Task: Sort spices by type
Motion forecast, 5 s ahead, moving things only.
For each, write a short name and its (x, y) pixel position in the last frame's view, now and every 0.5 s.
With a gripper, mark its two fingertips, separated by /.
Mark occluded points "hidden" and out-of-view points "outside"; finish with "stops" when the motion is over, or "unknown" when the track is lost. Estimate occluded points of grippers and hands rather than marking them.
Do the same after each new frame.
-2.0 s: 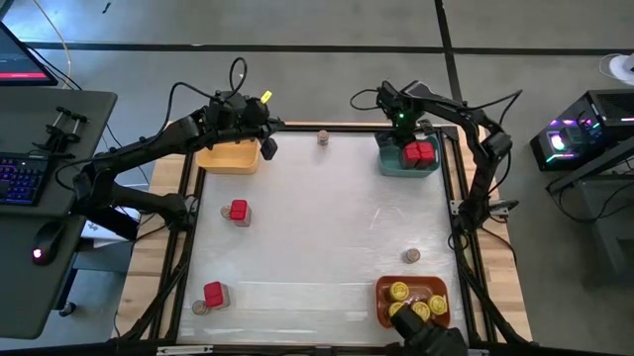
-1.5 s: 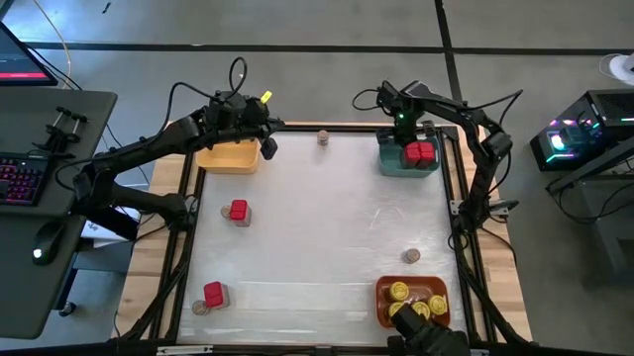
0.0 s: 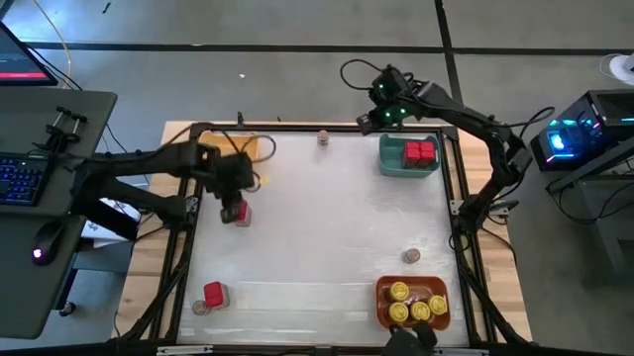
spice shaker with red lid: (240, 213) (240, 213) (247, 210) (295, 193) (336, 185) (338, 184) (338, 188) (338, 193) (338, 194) (338, 194) (354, 179)
robot's left gripper: (242, 200)/(242, 200) (243, 210)/(243, 210) (239, 210)/(239, 210) (295, 192)/(295, 192) (340, 175)/(340, 175) (340, 160)/(340, 160) (336, 180)/(336, 180) (306, 179)/(306, 179) (282, 112)/(282, 112) stops
robot's right gripper: (368, 123)/(368, 123) (368, 123)/(368, 123) (365, 120)/(365, 120) (375, 111)/(375, 111) (375, 117)/(375, 117) (375, 116)/(375, 116) (373, 113)/(373, 113) (362, 131)/(363, 131) (327, 194)/(342, 185) (327, 192)/(348, 190) (328, 193)/(344, 190)

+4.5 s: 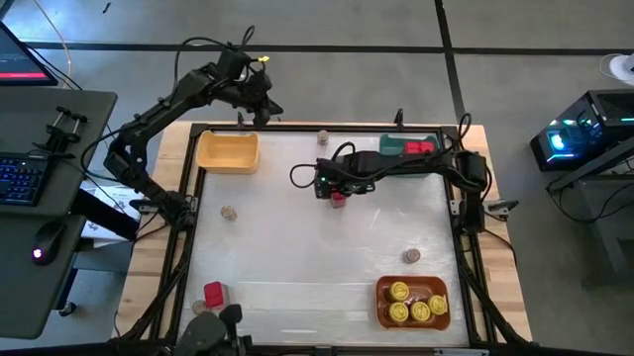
spice shaker with red lid: (338, 194) (355, 178) (372, 162) (400, 151) (400, 154) (398, 154) (395, 153) (393, 152) (395, 154) stops
robot's right gripper: (327, 192)/(348, 190) (330, 193)/(345, 191) (362, 164)/(375, 162) (391, 142)/(403, 143) (392, 147)/(404, 148) (392, 146)/(406, 148) (392, 146)/(406, 148) (387, 138)/(394, 138) (386, 148)/(386, 148) (390, 151)/(390, 151) (392, 137)/(392, 137)

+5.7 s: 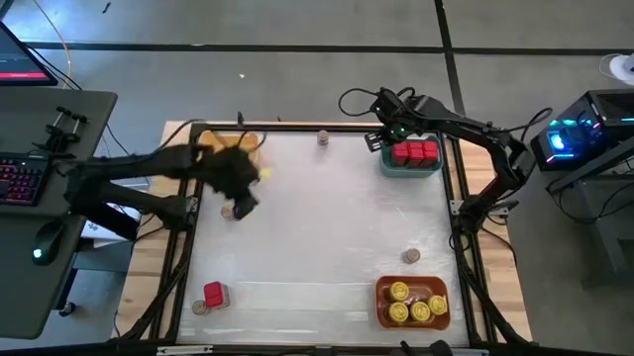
spice shaker with red lid: (216, 296) (216, 296) (215, 296) (241, 273) (282, 232) (327, 202) (344, 196) (344, 196) (343, 196) (343, 196) (348, 177)
robot's left gripper: (257, 203)/(257, 203) (209, 286)/(209, 286) (212, 296)/(212, 296) (227, 283)/(227, 283) (284, 225)/(284, 225) (329, 198)/(329, 198) (346, 168)/(346, 168) (300, 130)/(300, 130) (286, 139)/(286, 139) stops
robot's right gripper: (385, 140)/(385, 140) (374, 142)/(374, 142) (373, 142)/(373, 142) (379, 140)/(379, 140) (397, 138)/(397, 138) (393, 141)/(393, 141) (377, 125)/(377, 125) (343, 173)/(348, 166) (345, 198)/(349, 177) (343, 204)/(347, 184) (343, 197)/(348, 186)

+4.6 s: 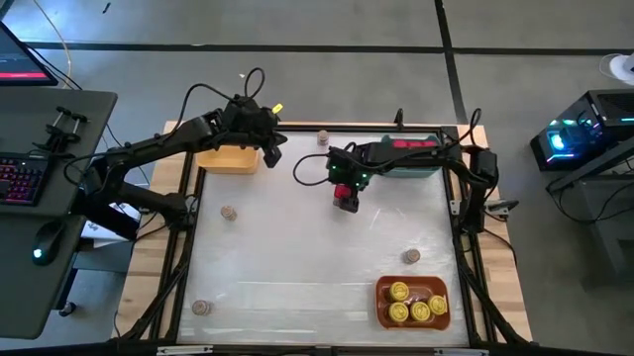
spice shaker with red lid: (343, 195) (349, 173) (386, 143) (394, 140) stops
robot's left gripper: (286, 139)/(286, 139) (287, 138)/(287, 138) (287, 131)/(287, 131) (287, 131)/(287, 131) (286, 130)/(286, 130) stops
robot's right gripper: (343, 203)/(348, 185) (344, 189)/(350, 179) (388, 135)/(400, 133) (386, 137)/(399, 136) (389, 138)/(401, 138) stops

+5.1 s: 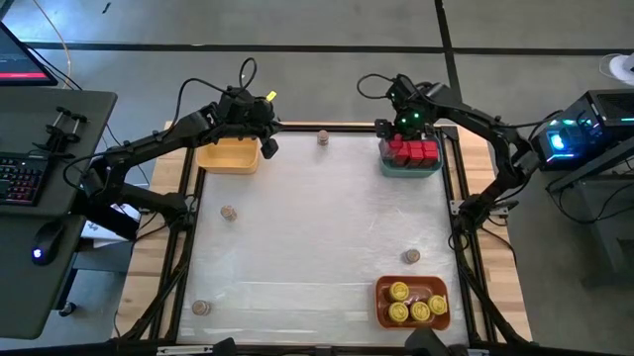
spice shaker with red lid: (391, 144) (401, 137) (404, 140) stops
robot's right gripper: (386, 140)/(399, 140) (404, 130)/(417, 129) (398, 135)/(412, 134) stops

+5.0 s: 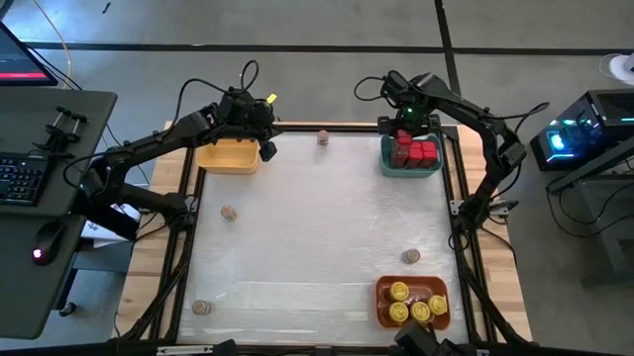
robot's left gripper: (282, 130)/(282, 130) (282, 130)/(282, 130) (282, 130)/(282, 130) (282, 131)/(282, 131) (281, 131)/(281, 131) (279, 127)/(279, 127) (276, 111)/(276, 111) (277, 109)/(277, 109) (281, 112)/(281, 112) stops
robot's right gripper: (395, 138)/(411, 137) (395, 138)/(413, 138) (395, 139)/(415, 139) (392, 142)/(412, 142) (395, 138)/(415, 139) (398, 129)/(418, 129) (380, 115)/(395, 112) (374, 132)/(375, 132) (384, 135)/(384, 135) (391, 136)/(391, 136) (393, 138)/(393, 138)

